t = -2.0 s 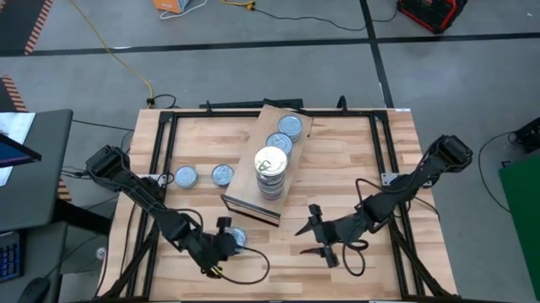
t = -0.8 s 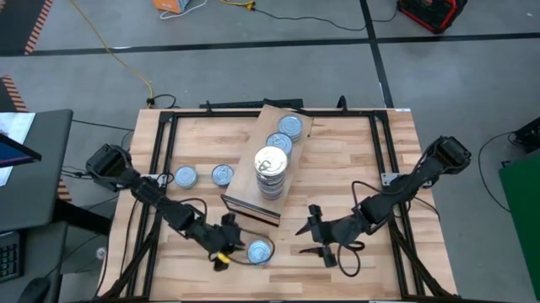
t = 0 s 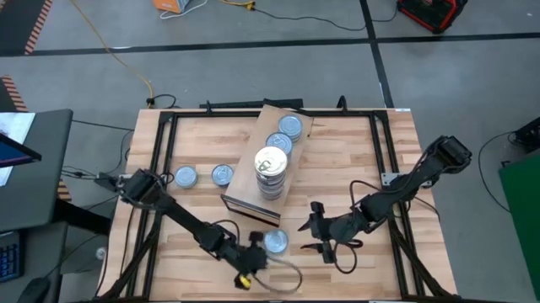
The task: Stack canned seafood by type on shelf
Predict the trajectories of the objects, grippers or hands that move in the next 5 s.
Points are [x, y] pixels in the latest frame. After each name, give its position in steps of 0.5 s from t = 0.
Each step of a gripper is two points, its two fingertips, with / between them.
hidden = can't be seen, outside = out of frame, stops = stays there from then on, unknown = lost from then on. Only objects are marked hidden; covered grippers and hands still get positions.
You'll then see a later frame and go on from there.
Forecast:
blue seafood can with silver lid: [276, 242] [276, 241] [277, 241] [277, 240] [277, 239] [278, 238] [277, 239] [277, 239] [278, 239] [295, 228] [316, 214]
robot's left gripper: [267, 265]/[266, 268] [265, 263]/[265, 266] [265, 259]/[264, 262] [267, 251]/[267, 254] [267, 249]/[267, 252] [268, 249]/[268, 252] [267, 249]/[267, 252] [263, 255]/[262, 258] [263, 249]/[262, 252] [268, 252]/[267, 254] [266, 255]/[265, 257]
robot's right gripper: [301, 248]/[298, 231] [298, 242]/[298, 226] [286, 240]/[284, 226] [287, 242]/[285, 232] [295, 236]/[295, 229] [286, 247]/[285, 240] [288, 241]/[287, 235] [284, 243]/[283, 237] [287, 241]/[286, 235] [297, 237]/[296, 232] [309, 226]/[309, 221]

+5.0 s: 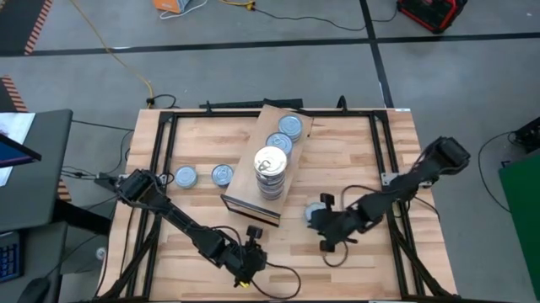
blue seafood can with silver lid: [316, 214] [322, 210] [324, 208] [324, 207] [324, 205] [311, 212] [298, 215] [295, 214] [298, 216] [303, 219] [297, 221]
robot's left gripper: [266, 255]/[265, 257] [260, 258]/[260, 261] [259, 258]/[258, 260] [255, 256]/[254, 259] stops
robot's right gripper: [309, 226]/[309, 221] [318, 227]/[320, 219] [324, 225]/[328, 215] [327, 222]/[329, 214] [323, 216]/[324, 215] [324, 224]/[325, 223] [318, 227]/[319, 226] [308, 218]/[310, 214] [302, 217]/[303, 214] [312, 221]/[313, 218] [311, 222]/[313, 219]

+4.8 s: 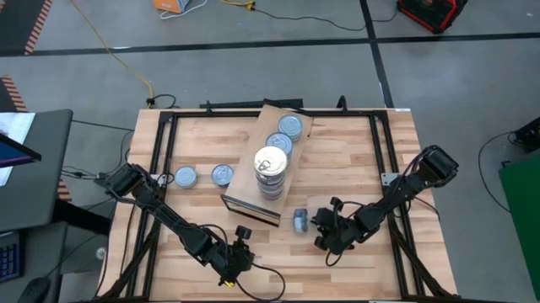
blue seafood can with silver lid: [300, 221] [291, 222] [294, 222] [313, 222] [299, 213] [299, 211] [301, 215] [294, 233] [283, 240] stops
robot's left gripper: [253, 256]/[252, 259] [254, 256]/[253, 259] [253, 255]/[252, 258] [252, 256]/[251, 259] [252, 256]/[251, 259] [252, 257]/[251, 259] [252, 257]/[251, 259] [252, 257]/[251, 259] [259, 259]/[258, 261] [264, 252]/[263, 255] [262, 258]/[262, 260]
robot's right gripper: [310, 221]/[312, 218] [304, 229]/[305, 225] [304, 224]/[305, 220] [313, 225]/[315, 222] [312, 226]/[314, 222] [304, 215]/[305, 211] [305, 221]/[306, 218] [306, 223]/[307, 220] [297, 236]/[298, 232] [286, 247]/[286, 243] [295, 246]/[296, 242]

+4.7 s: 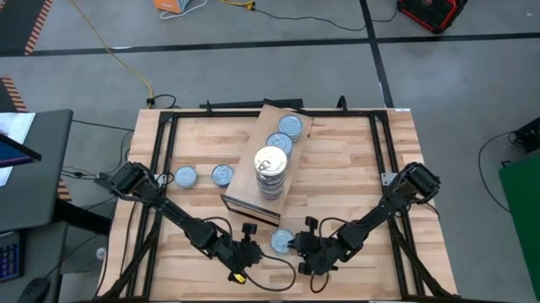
blue seafood can with silver lid: [282, 241] [288, 240] [294, 239] [298, 238] [299, 236] [303, 224] [308, 200] [312, 187] hidden hidden hidden
robot's right gripper: [289, 246]/[290, 242] [298, 244]/[299, 241] [308, 235]/[309, 231] [304, 233]/[308, 223] [306, 230]/[308, 224] [315, 222]/[315, 222] [318, 213]/[319, 212] [311, 204]/[316, 195] [306, 177]/[318, 168] [305, 184]/[318, 176] [312, 189]/[321, 176]

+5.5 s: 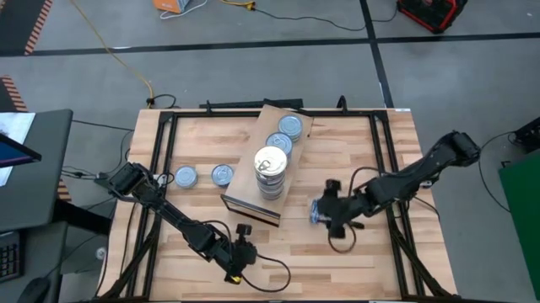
blue seafood can with silver lid: [316, 211] [317, 207] [318, 203] [319, 199] [318, 196] [316, 194] [315, 192] [318, 182] [318, 174] [310, 162] [299, 151]
robot's left gripper: [255, 254]/[255, 257] [255, 258]/[254, 261] [255, 258]/[254, 260] [254, 258]/[253, 260] [253, 257]/[252, 260] [253, 258]/[252, 261] [257, 278]/[256, 280] [254, 285]/[252, 288] [240, 273]/[239, 276] [242, 267]/[241, 270] [244, 267]/[242, 269]
robot's right gripper: [317, 220]/[317, 203] [324, 228]/[316, 212] [325, 209]/[310, 201] [327, 200]/[312, 194] [324, 210]/[313, 204] [324, 221]/[319, 214] [318, 196]/[316, 187] [316, 183]/[316, 176] [315, 172]/[316, 166] [305, 163]/[304, 157] [298, 133]/[298, 130]

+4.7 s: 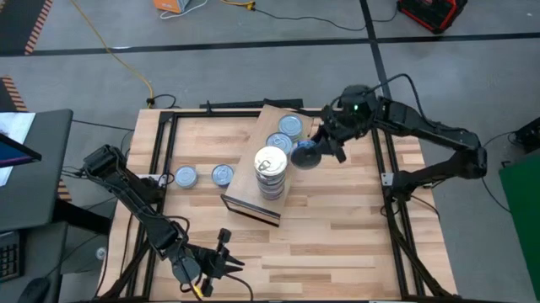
blue seafood can with silver lid: [305, 155] [295, 148] [285, 141] [283, 140] stops
robot's left gripper: [243, 267]/[242, 270] [244, 263]/[243, 266] [236, 261]/[235, 264] [235, 261]/[233, 264] [234, 262]/[233, 265] [234, 262]/[233, 265] [235, 260]/[234, 263] [231, 256]/[230, 259] [212, 235]/[212, 238] [203, 215]/[203, 217] [199, 195]/[200, 197]
robot's right gripper: [304, 152]/[303, 146] [290, 135]/[290, 133] [280, 134]/[280, 133] [279, 137]/[282, 135] [286, 135]/[289, 133] [286, 135]/[290, 133] [284, 135]/[288, 132] [304, 134]/[308, 127] [306, 200]/[308, 184] [308, 227]/[308, 208] [313, 226]/[313, 206]

